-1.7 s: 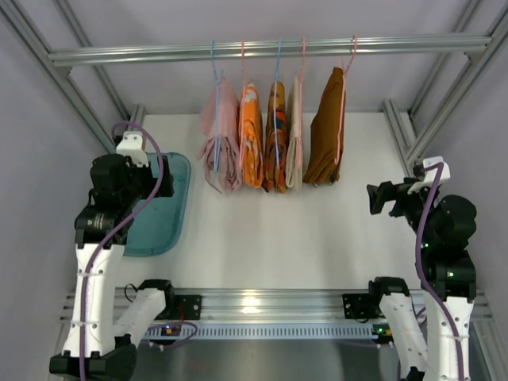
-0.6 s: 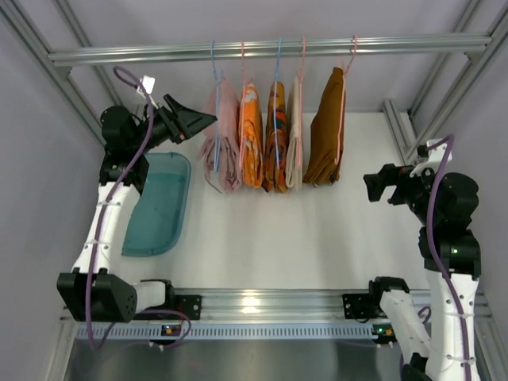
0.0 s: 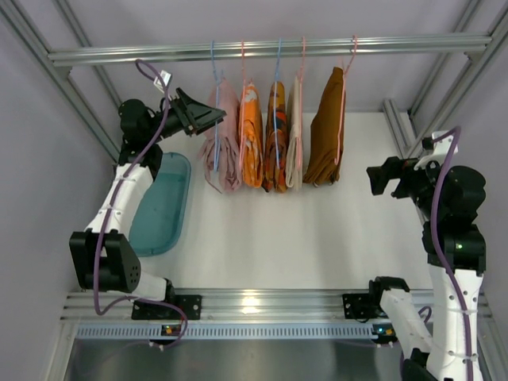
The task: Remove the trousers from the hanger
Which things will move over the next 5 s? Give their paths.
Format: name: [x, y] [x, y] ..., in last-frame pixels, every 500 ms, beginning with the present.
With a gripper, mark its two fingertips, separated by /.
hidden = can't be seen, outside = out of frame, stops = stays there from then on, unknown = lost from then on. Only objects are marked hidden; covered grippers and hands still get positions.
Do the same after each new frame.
pink trousers: [220, 137] [220, 137] [220, 137] [220, 137] [218, 131] [215, 123] [208, 136] [191, 155] [192, 156] [193, 154] [197, 158]
blue wire hanger: [217, 111] [217, 111] [217, 111] [217, 111] [215, 106] [209, 105] [198, 131] [187, 158] stops
robot's left gripper: [222, 117]/[225, 112] [227, 113]/[227, 107] [231, 115]/[231, 109] [233, 117]/[233, 114] [231, 108]/[231, 108] [226, 103]/[226, 103] [218, 143]/[218, 143] [208, 169]/[209, 169] [205, 161]/[205, 161] [205, 160]/[205, 160] [208, 163]/[208, 163]
robot's right gripper: [370, 167]/[403, 163] [370, 167]/[403, 163] [369, 168]/[402, 163] [368, 169]/[401, 165] [364, 171]/[396, 165] [358, 174]/[387, 166] [350, 161]/[371, 153] [322, 140]/[330, 131] [237, 145]/[245, 131] [188, 150]/[196, 147] [173, 142]/[178, 141]

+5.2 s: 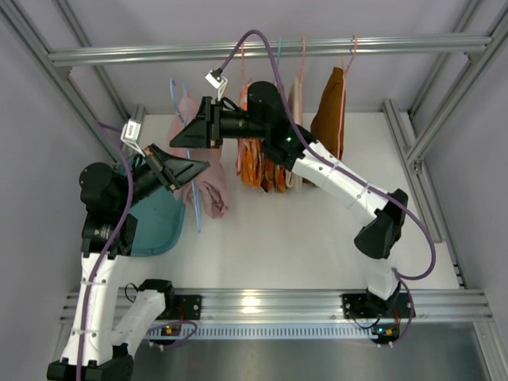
pink trousers: [198, 157] [200, 162] [208, 163] [208, 163] [210, 163] [205, 165] [204, 164] [201, 159] stops
blue wire hanger: [188, 154] [191, 155] [198, 154] [201, 153] [201, 153] [197, 154] [195, 155] [191, 150] stops
robot's left gripper: [208, 162]/[208, 162] [201, 163]/[209, 164] [159, 172]/[185, 179] [173, 190]/[200, 209] [176, 172]/[203, 192] [177, 172]/[205, 195] [172, 164]/[201, 185] [178, 166]/[206, 190] [177, 162]/[205, 182] [179, 169]/[206, 192] [179, 166]/[206, 188]
robot's right gripper: [170, 145]/[173, 145] [168, 148]/[168, 148] [179, 141]/[179, 141] [180, 140]/[180, 140] [180, 141]/[180, 141] [175, 143]/[175, 144] [172, 145]/[172, 145] [168, 138]/[169, 138] stops

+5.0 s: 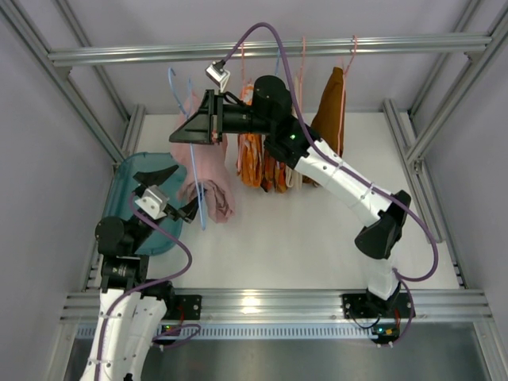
pink trousers: [203, 159] [202, 162] [202, 160] [202, 161] [202, 162] [203, 157] [196, 171] [168, 147] [116, 128] [119, 142] [133, 151]
blue wire hanger: [192, 149] [192, 152] [191, 153] [193, 155] [194, 156] [193, 155] [196, 155] [202, 145] [203, 154] [207, 157] [212, 158]
robot's left gripper: [179, 165]/[206, 188] [177, 161]/[204, 183] [176, 158]/[203, 180] [175, 160]/[201, 181] [176, 164]/[201, 185] [187, 164]/[198, 173] [184, 165]/[184, 165] [135, 127]/[135, 127] [57, 84]/[57, 84] [64, 89]/[64, 89] [103, 111]/[103, 111]
robot's right gripper: [170, 139]/[170, 139] [170, 143]/[170, 143] [169, 144]/[169, 144] [171, 146]/[171, 146] [172, 145]/[172, 145] [170, 145]/[171, 145] [176, 145]/[176, 146] [194, 147]/[195, 148] [198, 154]/[198, 154] [201, 157]/[201, 157] [208, 160]/[208, 160]

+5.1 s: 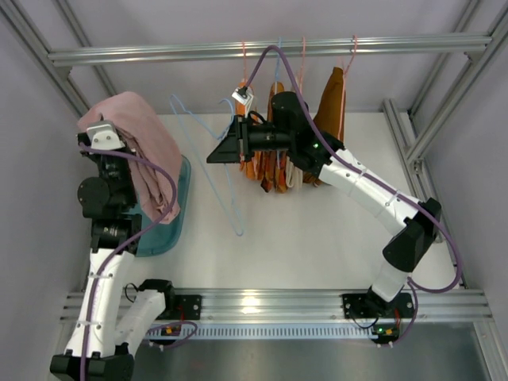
pink trousers: [136, 152] [134, 180] [154, 189] [156, 198] [153, 200] stops
blue wire hanger: [213, 159] [213, 160] [214, 160] [214, 161] [220, 164] [226, 166] [223, 163] [204, 155] stops
robot's left gripper: [106, 115]/[106, 115] [88, 154]/[88, 154] [127, 164]/[127, 164] [127, 191]/[127, 191] [111, 198]/[139, 193] [125, 180]/[152, 180] [136, 162]/[161, 165] [148, 173]/[175, 182] [138, 153]/[163, 163] [171, 145]/[193, 153] [170, 166]/[194, 178]
robot's right gripper: [208, 160]/[208, 160] [209, 161]/[209, 160] [209, 161]/[209, 161] [210, 162]/[210, 162] [216, 167]/[216, 167] [225, 169]/[225, 168] [217, 161]/[217, 161] [193, 150]/[194, 150] [191, 151]/[192, 151] [193, 150]/[193, 150] [195, 150]/[196, 150]

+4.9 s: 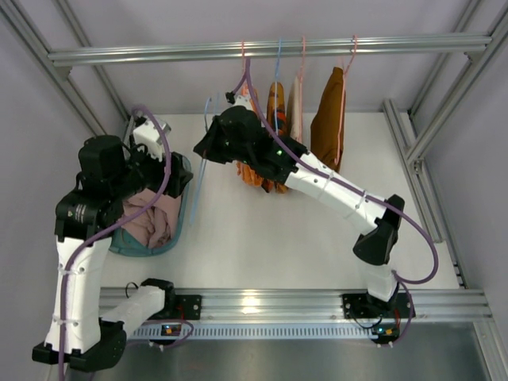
blue wire hanger: [203, 159] [201, 160] [200, 159] [190, 156] [179, 141] [192, 113] [197, 103] [201, 106] stops
robot's left gripper: [168, 163]/[192, 174] [188, 180]/[204, 190] [194, 179]/[194, 179] [185, 182]/[185, 182] [177, 167]/[177, 167] [192, 133]/[192, 133] [199, 123]/[199, 123] [204, 126]/[206, 126] [180, 123]/[205, 124] [208, 122]/[227, 129] [246, 117]/[258, 115]
robot's right gripper: [195, 149]/[196, 149] [193, 151]/[194, 151] [191, 151]/[192, 151] [179, 154]/[208, 159] [189, 151]/[217, 143] [232, 130]/[255, 113] [252, 127]/[274, 117] [255, 129]/[277, 121] [267, 134]/[289, 127] [312, 129]/[334, 127] [334, 128]/[355, 131]

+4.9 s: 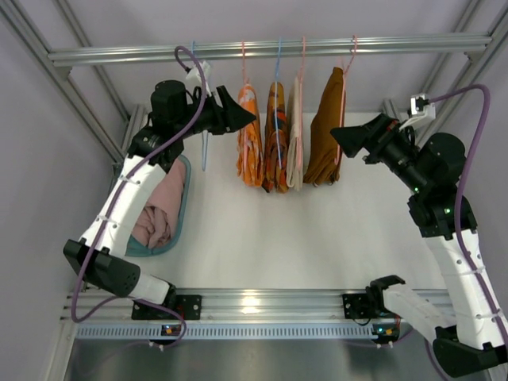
orange and white trousers: [250, 137] [250, 137] [251, 133] [248, 129] [244, 115] [231, 137] [233, 145] [235, 140] [231, 140] [235, 156] [233, 172]
pink wire hanger: [245, 111] [245, 111] [245, 111] [242, 107] [231, 98] [215, 133] [216, 141] [214, 136] [213, 135] [218, 140] [229, 156]
robot's left gripper: [242, 119]/[255, 117] [261, 122]/[267, 117] [267, 119]/[267, 119] [261, 114]/[261, 114] [252, 104]/[252, 104] [232, 146]/[232, 146] [233, 153]/[234, 153] [233, 150]/[233, 150] [234, 147]/[234, 147] [223, 142]/[239, 151] [150, 146]/[180, 162]
robot's right gripper: [334, 129]/[355, 131] [333, 129]/[353, 133] [331, 131]/[351, 135] [327, 132]/[343, 133] [322, 131]/[336, 131] [294, 124]/[305, 123] [233, 120]/[246, 117] [200, 113]/[207, 114] [190, 116]/[195, 117] [191, 127]/[192, 127] [204, 139]/[205, 139]

